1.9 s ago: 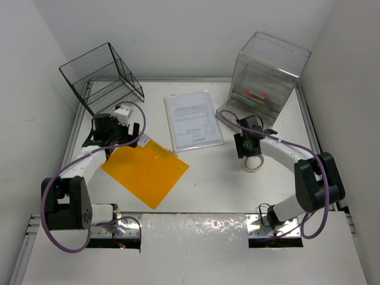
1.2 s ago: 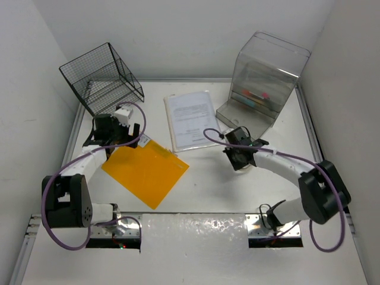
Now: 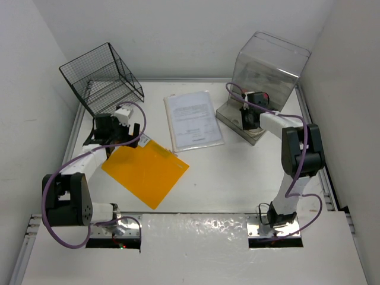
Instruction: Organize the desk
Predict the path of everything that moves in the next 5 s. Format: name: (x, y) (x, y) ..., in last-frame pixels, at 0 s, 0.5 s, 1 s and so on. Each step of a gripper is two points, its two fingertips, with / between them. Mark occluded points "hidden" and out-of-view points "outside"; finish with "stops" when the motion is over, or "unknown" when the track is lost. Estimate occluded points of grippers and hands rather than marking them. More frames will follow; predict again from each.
clear plastic drawer: (245, 121) (245, 121) (245, 121) (252, 112) (255, 108) stops
robot's right gripper: (244, 128)/(247, 127) (242, 128)/(248, 127) (230, 134)/(230, 134) (245, 125)/(246, 125) (253, 118)/(254, 118) (255, 111)/(256, 111) (221, 116)/(229, 111) (193, 166)/(199, 168) (183, 167)/(187, 170) (184, 164)/(187, 166) (183, 161)/(185, 163)

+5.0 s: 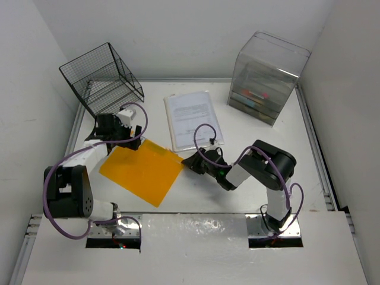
orange folder: (142, 167) (140, 168) (139, 168) (138, 169) (136, 170) (124, 169) (122, 168) (122, 168) (121, 168) stops
robot's left gripper: (123, 137)/(140, 142) (124, 137)/(141, 143) (124, 137)/(141, 143) (125, 139)/(141, 145) (132, 127)/(144, 144) (145, 126)/(146, 149) (145, 127)/(147, 147) (120, 126)/(134, 138) (121, 140)/(135, 149) (122, 144)/(136, 153) (125, 144)/(137, 152)
robot's right gripper: (183, 161)/(185, 163) (180, 160)/(182, 162) (178, 160)/(181, 161) (177, 160)/(177, 160) (175, 156)/(175, 155) (173, 156)/(174, 156) (168, 154)/(171, 151) (156, 152)/(165, 151) (154, 152)/(160, 152) (151, 150)/(155, 150) (151, 151)/(155, 151)

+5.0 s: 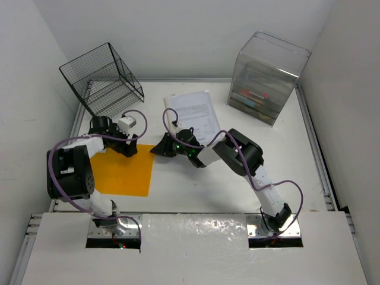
orange folder: (119, 169) (117, 169) (116, 167) (118, 166) (118, 163) (119, 164) (121, 167) (126, 173) (127, 162) (127, 150) (127, 137)
robot's left gripper: (125, 144)/(137, 152) (125, 144)/(137, 151) (127, 144)/(138, 153) (121, 121)/(130, 139) (130, 126)/(133, 146) (135, 129)/(136, 147) (139, 134)/(138, 149) (139, 148)/(139, 150) (137, 140)/(137, 142) (137, 132)/(138, 134) (132, 115)/(134, 117)
robot's right gripper: (151, 151)/(155, 151) (147, 149)/(150, 150) (149, 149)/(149, 149) (150, 146)/(151, 146) (150, 143)/(150, 143) (150, 144)/(150, 144) (151, 145)/(152, 145) (155, 146)/(155, 146) (166, 148)/(175, 136) (185, 143)/(199, 134) (188, 147)/(201, 138)

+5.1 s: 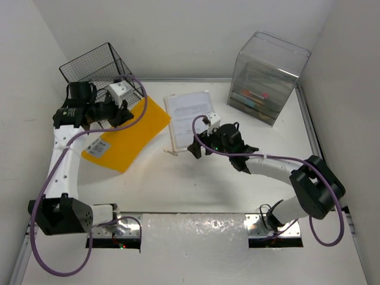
orange folder: (127, 135) (129, 113) (139, 110) (148, 110) (150, 114) (148, 112) (143, 104) (117, 70) (106, 54) (105, 55) (111, 68)
robot's left gripper: (132, 113)/(133, 115) (126, 93)/(128, 95) (131, 91)/(133, 93) (135, 91)/(137, 94) (139, 96)/(140, 99) (137, 102)/(142, 113) (140, 107)/(141, 109) (108, 65)/(110, 67) (91, 38)/(93, 40) (95, 45)/(97, 46) (103, 57)/(106, 58)
robot's right gripper: (188, 147)/(202, 138) (190, 150)/(204, 141) (188, 139)/(200, 130) (174, 116)/(181, 105) (170, 115)/(171, 114) (170, 129)/(170, 129) (173, 132)/(176, 115) (190, 135)/(203, 120) (190, 142)/(202, 127) (190, 145)/(202, 130) (191, 146)/(202, 132)

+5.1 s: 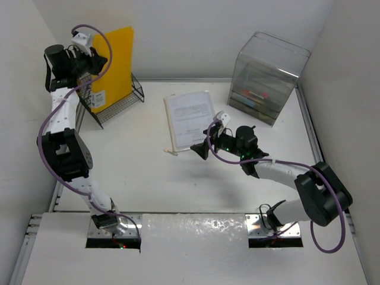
orange folder: (112, 69) (119, 74) (125, 81) (119, 75) (118, 73) (119, 74) (120, 74) (117, 71) (114, 70) (113, 70) (109, 71)
robot's left gripper: (105, 58)/(107, 59) (115, 67)/(117, 68) (123, 77)/(124, 79) (112, 66)/(114, 68) (113, 65)/(115, 66) (117, 68)/(119, 69) (118, 69)/(120, 70) (112, 61)/(114, 62) (110, 59)/(112, 60) (112, 59)/(114, 60) (107, 58)/(109, 59)
robot's right gripper: (191, 146)/(202, 132) (191, 147)/(203, 132) (192, 147)/(204, 132) (193, 147)/(205, 132) (193, 148)/(205, 132) (193, 143)/(207, 130) (193, 134)/(209, 124) (193, 135)/(209, 126) (193, 136)/(209, 127) (195, 135)/(211, 126) (196, 135)/(212, 126)

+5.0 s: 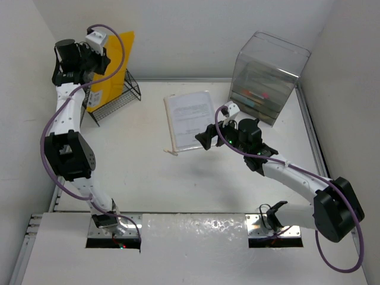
orange folder: (109, 71) (110, 72) (118, 75) (122, 79) (123, 80) (124, 80) (124, 81) (117, 76) (104, 61) (86, 33) (82, 24)
robot's left gripper: (107, 58)/(109, 59) (109, 60)/(111, 61) (121, 66)/(123, 68) (126, 72)/(127, 74) (127, 75)/(128, 77) (127, 75)/(128, 77) (127, 76)/(128, 78) (116, 66)/(118, 68) (108, 51)/(110, 53) (60, 9)/(63, 10) (71, 18)/(74, 20)
robot's right gripper: (196, 135)/(212, 126) (195, 135)/(211, 125) (197, 135)/(213, 124) (197, 135)/(214, 124) (198, 136)/(214, 125) (194, 129)/(212, 122) (191, 126)/(208, 121) (192, 125)/(209, 120) (192, 126)/(210, 120) (192, 124)/(209, 117) (189, 123)/(207, 117)

